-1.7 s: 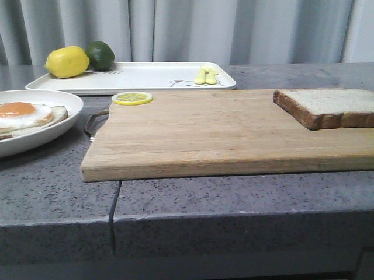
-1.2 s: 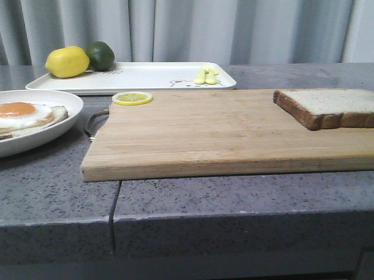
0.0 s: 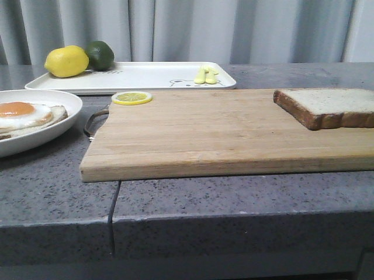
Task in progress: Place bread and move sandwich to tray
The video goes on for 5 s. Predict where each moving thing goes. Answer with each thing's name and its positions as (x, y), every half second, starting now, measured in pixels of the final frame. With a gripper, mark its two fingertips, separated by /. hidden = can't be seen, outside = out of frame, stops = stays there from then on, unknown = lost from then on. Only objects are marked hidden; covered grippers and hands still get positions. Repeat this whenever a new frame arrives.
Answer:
plain bread slice: (332, 108) (332, 108) (332, 108) (332, 108) (332, 108) (332, 108) (326, 98) (272, 63) (168, 41) (77, 64) (20, 81)
robot's right gripper: outside outside outside outside outside (358, 96)/outside (364, 105)/(373, 112) (322, 23)/(327, 30) outside/(183, 3) (72, 36)/(79, 45) (47, 69)/(54, 77)

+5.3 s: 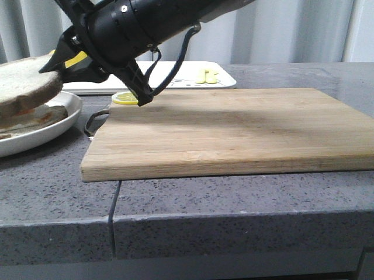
plain bread slice: (16, 86) (14, 96) (13, 96) (13, 96) (13, 96) (13, 96) (11, 98) (23, 87) (83, 39) (140, 39) (149, 56)
round white plate: (20, 122) (20, 122) (20, 122) (20, 122) (20, 122) (20, 122) (18, 123) (27, 114) (78, 55) (133, 50) (143, 63)
bread slice with fried egg: (19, 119) (19, 119) (19, 119) (19, 119) (19, 119) (19, 119) (17, 121) (25, 114) (82, 57) (138, 52) (147, 67)
robot's left gripper: outside outside outside outside outside outside outside outside outside (98, 50)/(99, 49) (107, 64)/(108, 63)
robot's right gripper: (42, 75)/(50, 83) (32, 65)/(58, 89) (32, 34)/(54, 48) outside outside outside outside outside outside outside outside

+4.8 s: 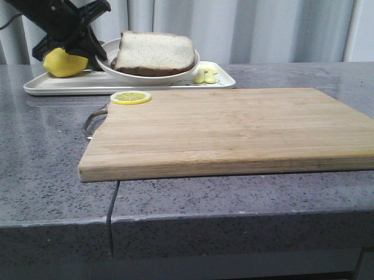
plain bread slice: (154, 54) (142, 59) (144, 60) (147, 62) stops
round white plate: (148, 62) (136, 65) (136, 72) stops
bread slice with fried egg: (152, 65) (140, 70) (142, 70) hidden hidden hidden hidden hidden hidden hidden hidden
robot's left gripper: (108, 58)/(108, 57) (99, 64)/(99, 63) (95, 67)/(101, 63) (89, 60)/(95, 55) (85, 15)/(87, 13) outside outside outside outside outside outside

